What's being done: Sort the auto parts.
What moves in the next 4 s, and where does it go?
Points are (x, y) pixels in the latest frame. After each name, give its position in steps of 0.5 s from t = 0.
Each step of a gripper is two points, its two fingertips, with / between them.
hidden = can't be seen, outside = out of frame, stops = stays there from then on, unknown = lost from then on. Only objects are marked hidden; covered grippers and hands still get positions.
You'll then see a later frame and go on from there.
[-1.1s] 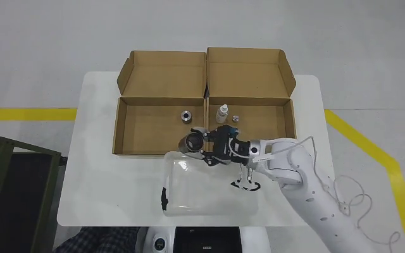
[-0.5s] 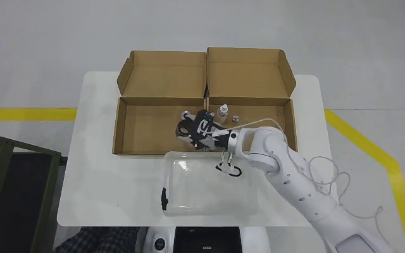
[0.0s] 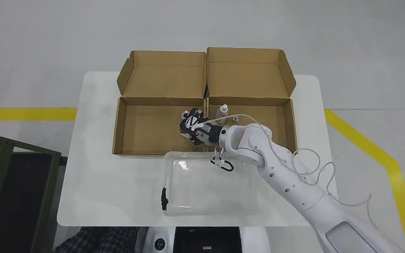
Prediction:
robot's right gripper: (180, 133)/(187, 120) (180, 137)/(186, 123) (180, 139)/(186, 125) (180, 141)/(188, 124) (176, 138)/(185, 119) (178, 130)/(191, 105) (208, 128)/(230, 98) (238, 135)/(270, 105) (259, 143)/(299, 117)

